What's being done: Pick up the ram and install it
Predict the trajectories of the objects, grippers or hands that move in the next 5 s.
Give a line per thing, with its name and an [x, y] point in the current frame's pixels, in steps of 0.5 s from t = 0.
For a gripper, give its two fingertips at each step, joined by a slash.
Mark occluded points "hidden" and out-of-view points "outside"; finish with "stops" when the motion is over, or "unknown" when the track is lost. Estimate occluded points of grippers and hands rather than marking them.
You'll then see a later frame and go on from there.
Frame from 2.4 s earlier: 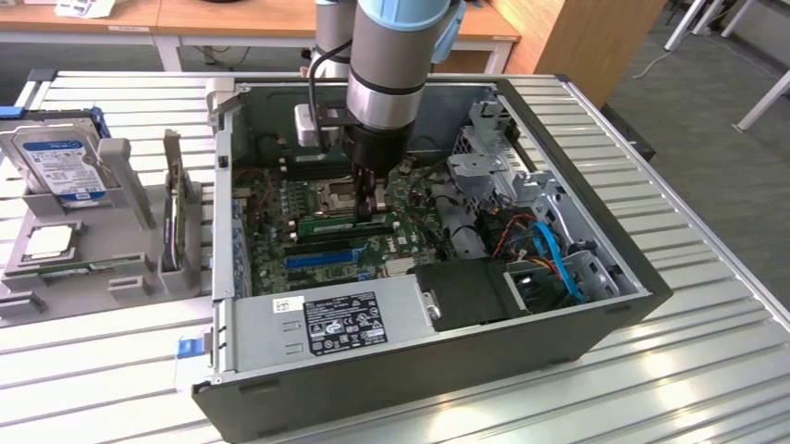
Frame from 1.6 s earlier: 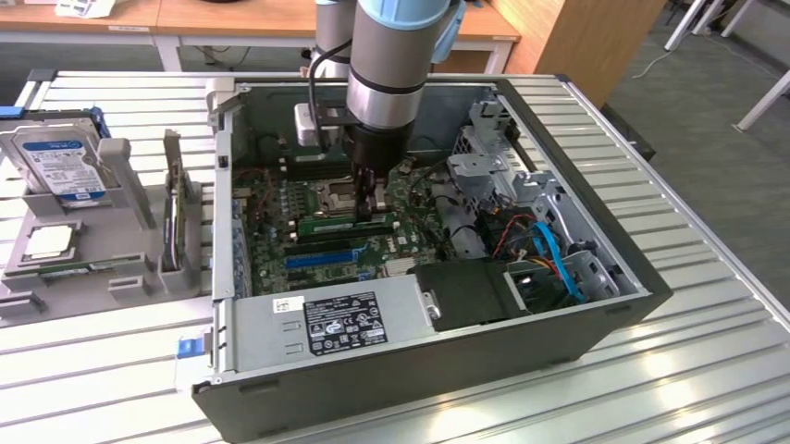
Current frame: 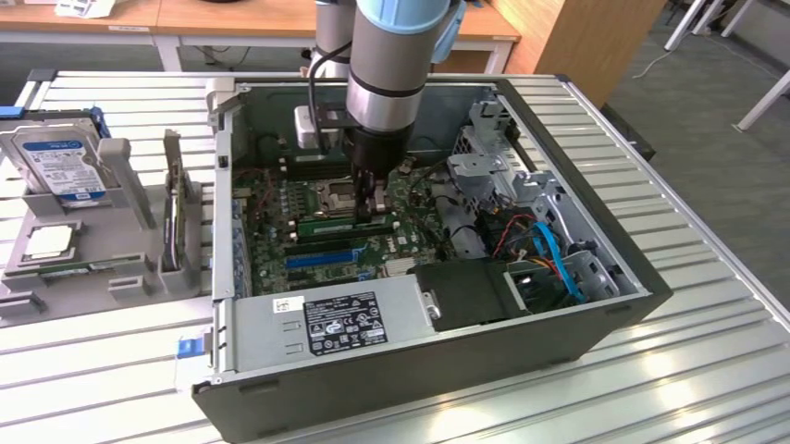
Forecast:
black robot gripper: [363, 224]/[362, 220] [363, 225]/[362, 220] [363, 226]/[362, 221] [363, 226]/[362, 221] [363, 226]/[362, 220] [363, 227]/[362, 219] [363, 227]/[362, 218] [364, 224]/[362, 216] [364, 221]/[363, 212] [365, 215]/[364, 207] [365, 210]/[364, 201]

